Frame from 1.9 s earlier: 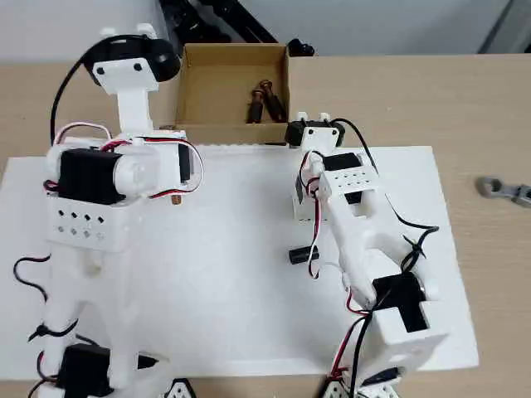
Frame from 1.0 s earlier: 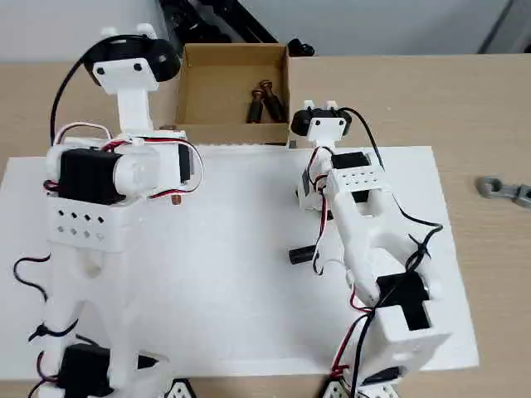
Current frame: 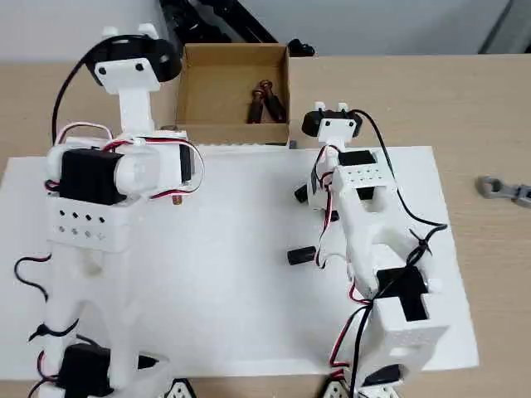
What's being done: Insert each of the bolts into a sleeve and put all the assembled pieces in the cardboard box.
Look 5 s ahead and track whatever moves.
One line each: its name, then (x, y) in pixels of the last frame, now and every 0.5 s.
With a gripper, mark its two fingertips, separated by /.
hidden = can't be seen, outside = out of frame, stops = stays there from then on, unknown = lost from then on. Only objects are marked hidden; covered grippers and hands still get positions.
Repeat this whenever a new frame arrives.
copper flange bolt: (173, 163) (173, 163) (173, 163) (202, 136) (253, 104) (300, 102) (309, 121) (294, 132) (293, 134) (300, 131) (308, 127)
black cylindrical sleeve: (335, 211) hidden (365, 177) (354, 187) (328, 187) (315, 183) (307, 190) (303, 188) (304, 186) (308, 186) (313, 185)
left gripper: (166, 151)/(178, 150) (166, 151)/(178, 150) (166, 151)/(178, 150) (196, 128)/(209, 128) (245, 97)/(263, 100) (293, 94)/(314, 99) (303, 113)/(323, 119) (288, 123)/(307, 129) (287, 126)/(306, 132) (294, 124)/(314, 128) (301, 121)/(321, 125)
right gripper: (326, 209)/(344, 206) (328, 195)/(346, 192) (340, 176)/(362, 175) (338, 176)/(363, 174) (314, 177)/(337, 172) (300, 175)/(323, 167) (291, 184)/(314, 176) (286, 179)/(308, 171) (287, 178)/(309, 169) (293, 178)/(315, 170) (298, 178)/(321, 170)

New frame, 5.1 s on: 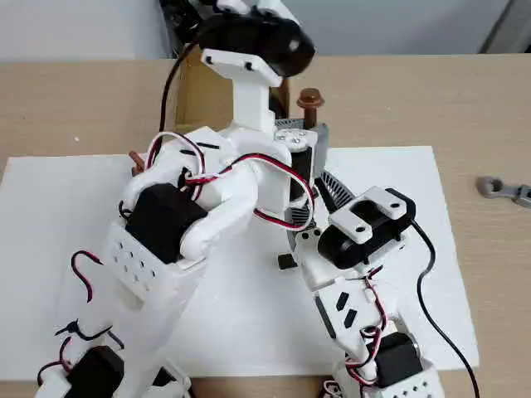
copper flange bolt: (309, 127) (309, 129) (301, 125) (305, 130) (309, 142) (309, 156) (309, 161) (305, 166) (296, 144) hidden (248, 56)
black cylindrical sleeve: (314, 185) (314, 185) (310, 182) (313, 182) (316, 183) (317, 184) hidden (304, 169) (296, 146) (270, 78) (248, 59)
left gripper: (303, 121)/(323, 124) (303, 123)/(323, 126) (294, 119)/(313, 122) (298, 124)/(317, 127) (302, 136)/(321, 139) (303, 146)/(322, 152) (301, 148)/(324, 161) (291, 152)/(323, 179) (207, 112)/(261, 119) (105, 102)/(124, 103) (86, 125)/(103, 124)
right gripper: (300, 178)/(322, 170) (300, 178)/(322, 170) (295, 176)/(316, 167) (298, 176)/(320, 167) (302, 177)/(325, 169) (303, 179)/(327, 172) (302, 177)/(325, 169) (295, 166)/(319, 158) (282, 133)/(306, 129) (258, 70)/(280, 68) (236, 53)/(258, 51)

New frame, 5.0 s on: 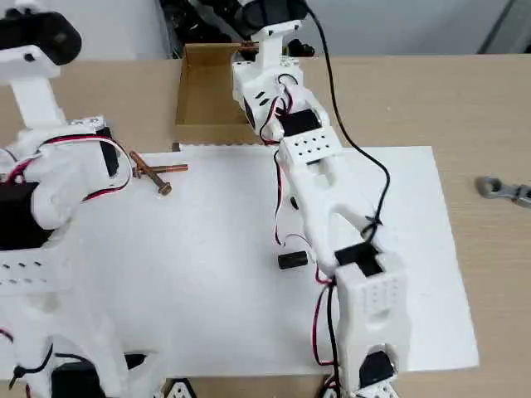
copper flange bolt: (248, 56) (223, 77) (198, 99) (191, 103) stops
black cylindrical sleeve: (248, 59) (223, 81) (198, 103) (190, 108) stops
left gripper: (86, 125)/(103, 124) (86, 134)/(108, 132) (86, 143)/(113, 141) (106, 151)/(141, 144) (131, 177)/(161, 160) (139, 180)/(162, 161) (143, 190)/(166, 170) (144, 197)/(167, 179) (146, 195)/(161, 186) (136, 188)/(147, 186) (124, 180)/(133, 185)
right gripper: (236, 53)/(258, 51) (244, 72)/(269, 68) (252, 90)/(279, 85) (329, 104)/(353, 106) (360, 125)/(379, 132) (363, 138)/(382, 145) stops

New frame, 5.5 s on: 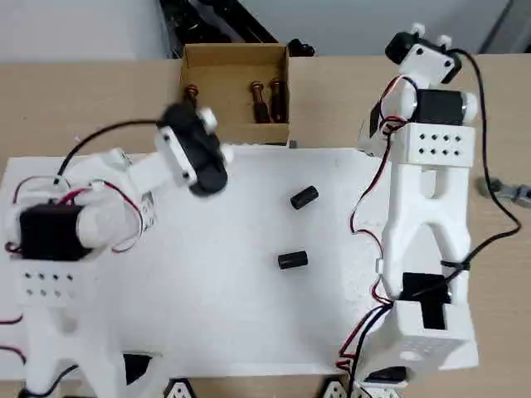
left gripper: (112, 172)/(118, 184) (127, 198)/(130, 210) (142, 224)/(142, 236) (148, 230)/(155, 233) (155, 236)/(168, 230) (157, 240)/(179, 226) (143, 240)/(181, 218) (139, 237)/(181, 210) (141, 232)/(180, 202) (148, 243)/(183, 217) (151, 251)/(176, 235)
right gripper: (363, 139)/(382, 146) (362, 183)/(380, 187) (360, 226)/(377, 229) (359, 227)/(376, 230) (357, 227)/(375, 231) (355, 225)/(373, 229) (348, 215)/(367, 220) (345, 210)/(364, 214) stops

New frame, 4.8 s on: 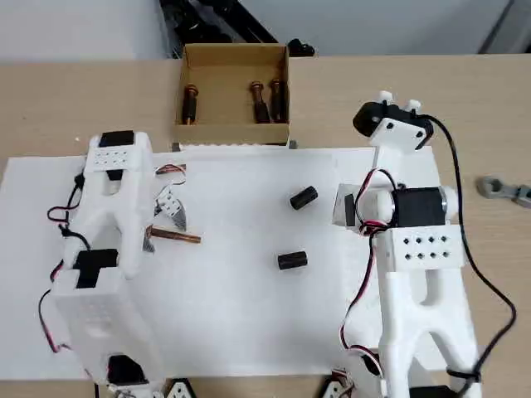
copper flange bolt: (172, 235) (157, 250) (160, 191) (148, 142) (126, 156) (118, 162) (118, 162) (120, 163) (127, 170) (126, 168) (121, 162)
black cylindrical sleeve: (304, 197) (296, 198) (295, 198) (295, 198) hidden (295, 198) (295, 198) (294, 193) (294, 194) (298, 202) (308, 202)
left gripper: (153, 251)/(185, 231) (148, 250)/(162, 242) (153, 187)/(165, 183) (141, 132)/(153, 130) (118, 144)/(132, 141) (109, 148)/(123, 146) (109, 148)/(123, 146) (111, 151)/(124, 148) (118, 159)/(130, 156) (117, 157)/(130, 154) (113, 149)/(126, 147)
right gripper: (343, 207)/(363, 211) (343, 208)/(363, 212) (319, 203)/(341, 211) (305, 186)/(328, 199) (289, 183)/(314, 200) (287, 190)/(309, 207) (287, 190)/(308, 207) (285, 186)/(305, 201) (285, 187)/(303, 200) (287, 197)/(307, 205) (296, 197)/(317, 204)

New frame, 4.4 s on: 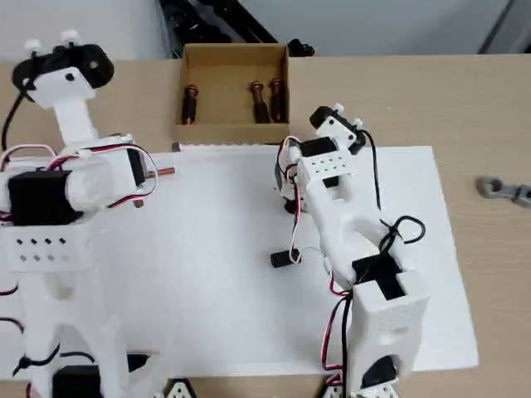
copper flange bolt: (127, 169) (122, 163) (118, 157) (117, 141) (142, 113) (189, 84) (245, 80) (253, 102) (265, 116) (288, 132) (294, 146)
black cylindrical sleeve: (296, 202) (306, 202) (316, 201) (319, 162) (310, 179) (291, 217) (269, 190) (285, 190) (292, 203) stops
left gripper: (118, 158)/(130, 155) (114, 151)/(127, 148) (109, 143)/(123, 141) (109, 129)/(126, 126) (134, 100)/(155, 98) (179, 70)/(203, 69) (235, 74)/(261, 70) (243, 102)/(270, 98) (259, 111)/(282, 110) (282, 124)/(305, 128) (288, 135)/(309, 140)
right gripper: (285, 197)/(304, 206) (295, 197)/(315, 204) (304, 197)/(325, 203) (307, 160)/(329, 161) (297, 179)/(321, 174) (277, 218)/(303, 209) (256, 190)/(279, 179) (271, 190)/(295, 178) (278, 203)/(302, 192) stops

